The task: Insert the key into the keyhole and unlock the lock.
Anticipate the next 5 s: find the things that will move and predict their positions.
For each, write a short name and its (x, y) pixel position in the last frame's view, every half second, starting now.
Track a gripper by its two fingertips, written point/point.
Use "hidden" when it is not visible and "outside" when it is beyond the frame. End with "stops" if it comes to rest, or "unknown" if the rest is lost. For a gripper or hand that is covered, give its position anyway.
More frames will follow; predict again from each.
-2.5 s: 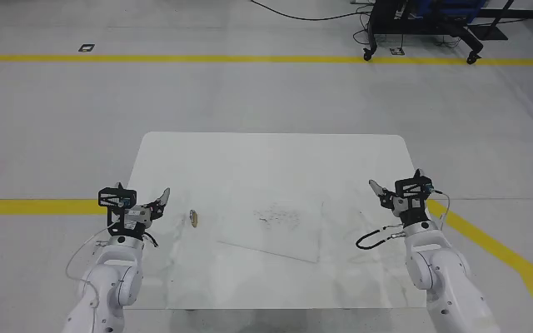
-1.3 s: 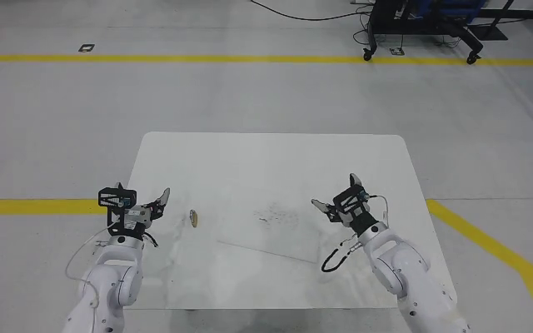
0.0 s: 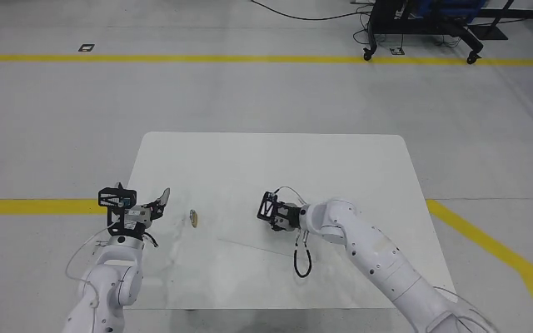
small silver key: hidden hidden (265, 211) (266, 201) (266, 201) (263, 199) (258, 197) (253, 195) stops
robot's left gripper: (120, 185)/(174, 191) (120, 185)/(174, 191) (120, 185)/(174, 191) (110, 183)/(166, 187) (179, 159)/(208, 167) (198, 170)/(204, 170) (227, 183)/(199, 180) (246, 192)/(241, 201) (253, 195)/(253, 199) stops
robot's right gripper: (261, 215)/(261, 214) (261, 215)/(261, 215) (256, 207)/(256, 207) (267, 196)/(267, 196) (267, 196)/(267, 196) (264, 197)/(264, 197) (262, 180)/(262, 180) (255, 188)/(255, 188) stops

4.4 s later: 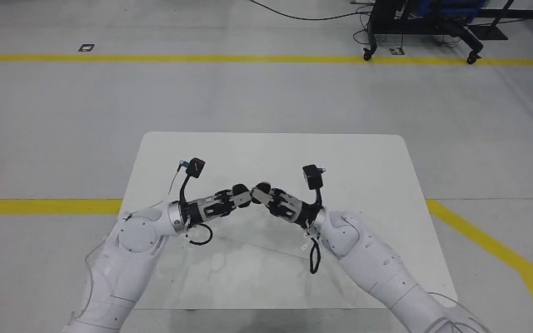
small silver key: (252, 194) (253, 194) (254, 190) (247, 180) (249, 195) (259, 218) (263, 226) (264, 224) (268, 215) stops
robot's left gripper: (251, 193)/(252, 195) (252, 195)/(253, 199) (252, 196)/(252, 197) (236, 180)/(236, 180) (247, 192)/(247, 192) (254, 226)/(254, 227) (259, 229)/(259, 229) (259, 227)/(259, 227) (249, 214)/(257, 235) (214, 191)/(234, 217) (167, 221)/(209, 233)
robot's right gripper: (252, 190)/(252, 190) (254, 190)/(254, 189) (255, 189)/(255, 189) (260, 204)/(261, 182) (258, 205)/(263, 183) (268, 230)/(273, 207) (262, 230)/(264, 220) (263, 226)/(263, 226) (271, 214)/(271, 213) stops

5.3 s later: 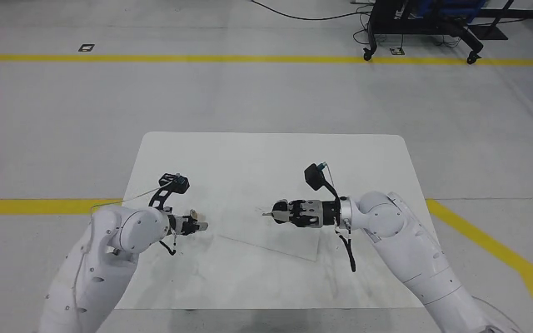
small silver key: (270, 214) (270, 214) (270, 214) (270, 214) (270, 214) (270, 214) (270, 214) (270, 214) (271, 211) (275, 206) (280, 195)
brass padlock: (193, 218) (193, 218) (193, 218) (195, 218) (195, 218) (194, 218) (210, 199) (226, 180) (231, 175) (231, 175) (232, 188)
robot's left gripper: (170, 217)/(211, 227) (181, 217)/(204, 222) (188, 217)/(200, 220) (194, 217)/(195, 218) (188, 215)/(206, 220) (195, 217)/(196, 217) (205, 204)/(205, 204) (229, 175)/(229, 175) (229, 173)/(229, 173) (229, 173)/(229, 173) (232, 181)/(232, 181)
robot's right gripper: (271, 214)/(271, 214) (271, 214)/(271, 214) (271, 214)/(271, 214) (271, 214)/(271, 214) (271, 214)/(271, 214) (271, 214)/(271, 214) (271, 214)/(271, 214) (271, 214)/(271, 214) (271, 214)/(271, 214) (271, 211)/(271, 211) (277, 202)/(277, 202)

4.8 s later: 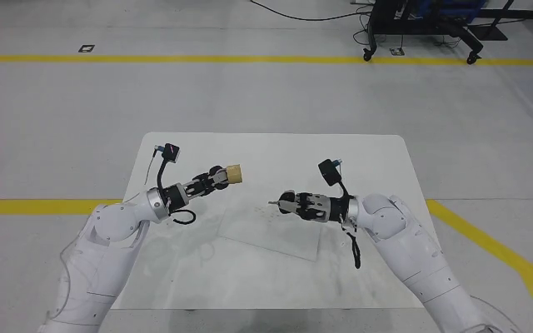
small silver key: (277, 203) (286, 183) (261, 185) (262, 195) (272, 189) (281, 188) (278, 189) (277, 189) stops
brass padlock: (231, 175) (235, 208) (257, 215) (247, 202) (247, 186) (251, 176) (262, 180) (264, 179) (263, 175) stops
robot's left gripper: (229, 173)/(229, 173) (234, 206)/(234, 206) (255, 212)/(255, 213) (258, 194)/(258, 194) (253, 181)/(253, 180) (255, 166)/(255, 166) (264, 170)/(264, 170) (266, 168)/(267, 168) stops
robot's right gripper: (277, 203)/(277, 202) (286, 183)/(286, 183) (263, 185)/(263, 185) (266, 196)/(266, 195) (269, 189)/(269, 189) (283, 187)/(283, 187) (277, 191)/(277, 191) (280, 187)/(280, 187) (278, 187)/(278, 187) stops

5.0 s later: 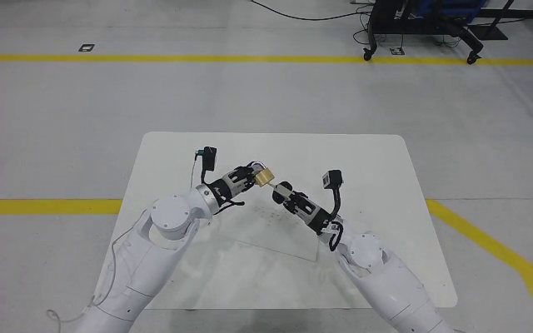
small silver key: (274, 186) (275, 185) (277, 183) (277, 181) (276, 181) (280, 186) (275, 186) (272, 187) (270, 195) stops
robot's left gripper: (265, 166)/(265, 165) (261, 161)/(261, 161) (265, 162)/(265, 161) (265, 160)/(265, 160) (263, 157)/(263, 157) (258, 162)/(258, 162) (265, 168)/(265, 168) (257, 158)/(257, 158) (260, 164)/(260, 163) (264, 168)/(264, 167) (265, 169)/(265, 169)
robot's right gripper: (275, 186)/(275, 186) (279, 180)/(279, 180) (279, 181)/(279, 181) (279, 181)/(279, 181) (278, 181)/(278, 181) (281, 185)/(281, 185) (277, 182)/(278, 181) (274, 186)/(275, 185) (267, 199)/(267, 199) (266, 198)/(266, 198) (269, 194)/(269, 194)

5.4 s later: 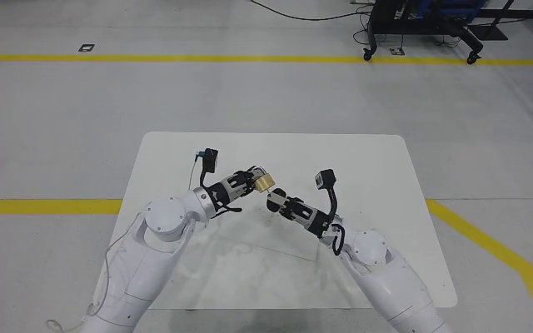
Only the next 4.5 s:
robot's right gripper: (268, 194)/(268, 194) (267, 189)/(267, 189) (274, 186)/(272, 195) (302, 185)/(276, 192) (261, 191)/(261, 191) (261, 188)/(261, 188) (270, 188)/(259, 199) (264, 187)/(258, 193) (271, 182)/(259, 194) (272, 183)/(262, 193)

